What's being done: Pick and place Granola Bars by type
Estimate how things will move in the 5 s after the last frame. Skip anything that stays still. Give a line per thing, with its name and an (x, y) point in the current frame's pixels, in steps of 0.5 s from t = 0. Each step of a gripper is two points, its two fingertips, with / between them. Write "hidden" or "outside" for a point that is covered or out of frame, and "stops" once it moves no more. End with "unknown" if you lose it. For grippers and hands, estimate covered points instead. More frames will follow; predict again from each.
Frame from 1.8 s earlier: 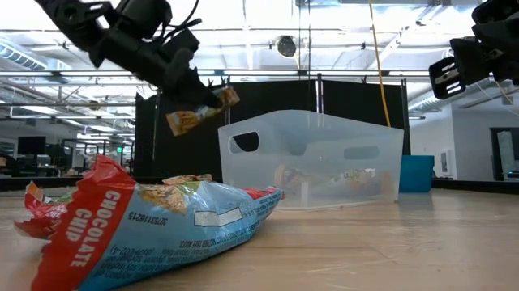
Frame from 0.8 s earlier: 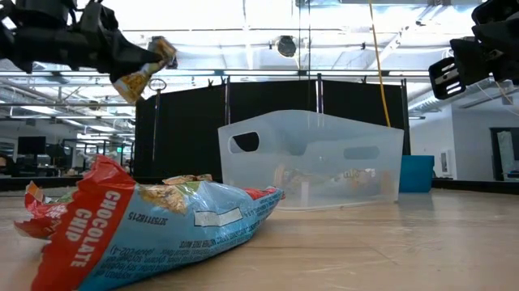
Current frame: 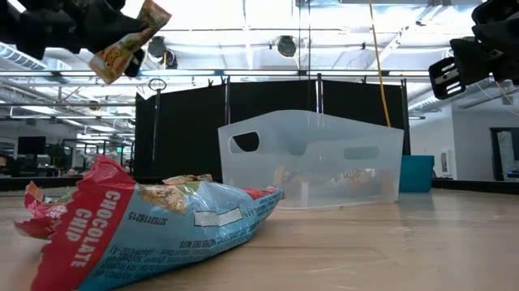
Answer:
orange and blue granola bar: (131, 42) (154, 37) (191, 43) (224, 49) (254, 57) (282, 69) (287, 74) (303, 86) (306, 90) (308, 96) (328, 154)
robot's left gripper: (148, 27)/(147, 26) (168, 14)/(167, 13) (214, 31)/(213, 30) (248, 39)/(247, 39) (278, 46)/(277, 45) (307, 59)/(306, 58) (312, 65)/(312, 64) (313, 64)/(313, 56) (313, 65)/(313, 57) stops

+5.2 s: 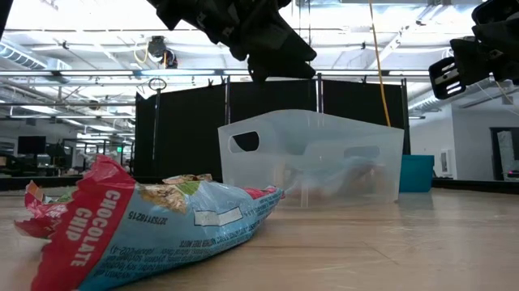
orange and blue granola bar: (190, 184) (190, 184) (190, 184) (190, 184) (190, 184) (190, 180) (190, 165) (190, 149) (188, 125) (172, 97) (134, 69)
robot's left gripper: (313, 70)/(312, 53) (267, 101)/(270, 99) (210, 135)/(217, 137) (198, 163)/(208, 162) (198, 169)/(208, 169) (194, 185)/(205, 185) (194, 185)/(196, 186) (203, 155)/(204, 155) (216, 112)/(216, 112) (188, 80)/(188, 80) (155, 46)/(155, 45)

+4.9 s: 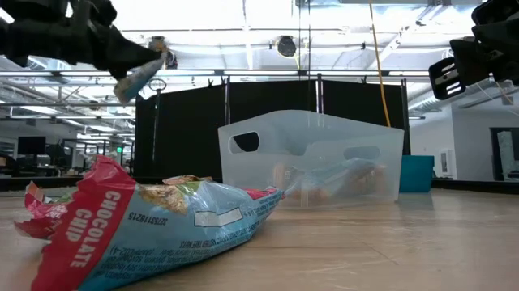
orange and blue granola bar: (141, 74) (103, 50) (111, 48) (132, 52) (148, 48) (180, 50) (223, 57) (266, 65) (270, 66) (276, 67) (284, 68)
robot's left gripper: (160, 56)/(160, 56) (124, 16)/(122, 15) (132, 19)/(127, 15) (148, 22)/(148, 22) (162, 13)/(162, 13) (194, 5)/(194, 5) (248, 7)/(247, 7) (282, 33)/(282, 33) (291, 35)/(291, 35) stops

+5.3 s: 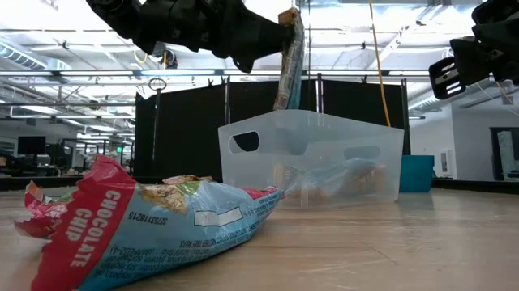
orange and blue granola bar: (289, 70) (309, 131) (321, 168) (321, 168) (321, 168) (321, 168) (321, 168) (321, 168) (321, 168) (326, 168) (328, 168)
orange and blue granola bar: (186, 186) (186, 186) (186, 186) (186, 186) (186, 186) (186, 186) (186, 186) (191, 186) (199, 185) (211, 183) (214, 174)
robot's left gripper: (293, 38)/(289, 30) (293, 42)/(287, 28) (291, 56)/(288, 44) (244, 117)/(248, 114) (192, 159)/(202, 157) (166, 169)/(176, 166) (156, 176)/(168, 173) (187, 180)/(198, 172) (187, 185)/(200, 178) (200, 191)/(210, 183) (206, 185)/(206, 185)

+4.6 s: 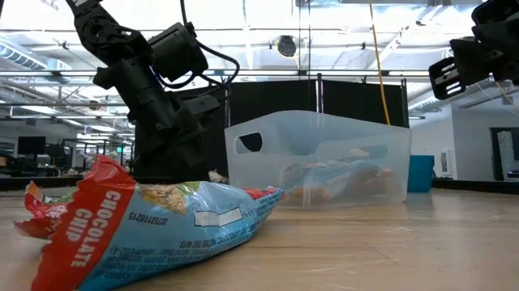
orange and blue granola bar: (213, 183) (214, 171) (201, 116) (188, 61) (183, 65) (216, 15) (211, 14) (211, 37) (210, 47) (208, 58) (267, 84)
robot's left gripper: (202, 189)/(209, 184) (209, 177)/(209, 177) (211, 88)/(212, 88) (189, 70)/(189, 70) (181, 78)/(181, 78) (210, 28)/(210, 28) (220, 21)/(220, 21) (192, 49)/(192, 49) (182, 69)/(182, 69) (206, 62)/(206, 62) (260, 84)/(260, 84)

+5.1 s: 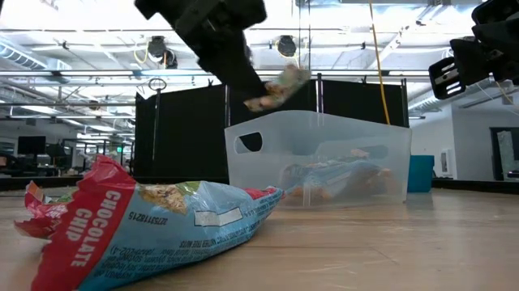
orange and blue granola bar: (278, 90) (305, 107) (301, 141) (301, 154) (303, 167) stops
robot's left gripper: (266, 94)/(266, 94) (282, 120)/(282, 120) (278, 147)/(278, 147) (283, 156)/(282, 155) (277, 99)/(271, 91) (201, 61)/(191, 48) (149, 53)/(136, 41) (133, 70)/(121, 60) (134, 80)/(122, 72) (134, 85)/(121, 76) (135, 86)/(124, 79)
robot's right gripper: (484, 50)/(465, 60) (484, 50)/(465, 60) (484, 51)/(465, 61) (484, 50)/(465, 60) (484, 50)/(465, 60) (484, 50)/(465, 60) (484, 51)/(465, 61) (481, 12)/(462, 24) outside/(462, 10) (421, 29)/(413, 39) outside

